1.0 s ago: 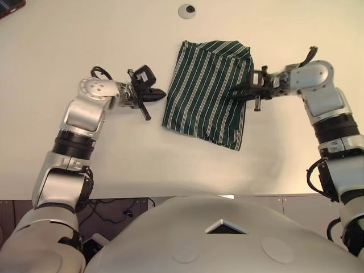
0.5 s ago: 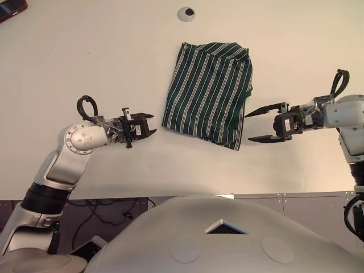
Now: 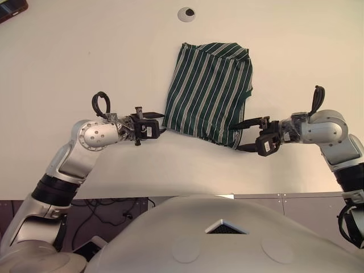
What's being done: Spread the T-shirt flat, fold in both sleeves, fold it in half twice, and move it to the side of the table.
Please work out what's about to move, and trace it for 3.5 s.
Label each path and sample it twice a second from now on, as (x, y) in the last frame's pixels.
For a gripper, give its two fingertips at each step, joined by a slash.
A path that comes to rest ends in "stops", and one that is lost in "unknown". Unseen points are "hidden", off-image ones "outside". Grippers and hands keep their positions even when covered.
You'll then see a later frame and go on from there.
green striped T-shirt: (209, 94) (209, 93) (206, 97) (201, 80) (204, 71) (205, 70) (255, 61) (306, 66)
left gripper: (165, 115)/(167, 129) (172, 119)/(172, 129) (167, 121)/(168, 127) (166, 60)/(167, 65) (165, 18)/(169, 21) (135, 28)/(141, 31) (141, 49)/(145, 51) (136, 47)/(139, 48)
right gripper: (228, 128)/(235, 148) (234, 132)/(235, 140) (239, 109)/(239, 114) (233, 74)/(233, 78) (236, 66)/(236, 69) (217, 49)/(219, 53) (273, 55)/(274, 60) (338, 46)/(340, 49)

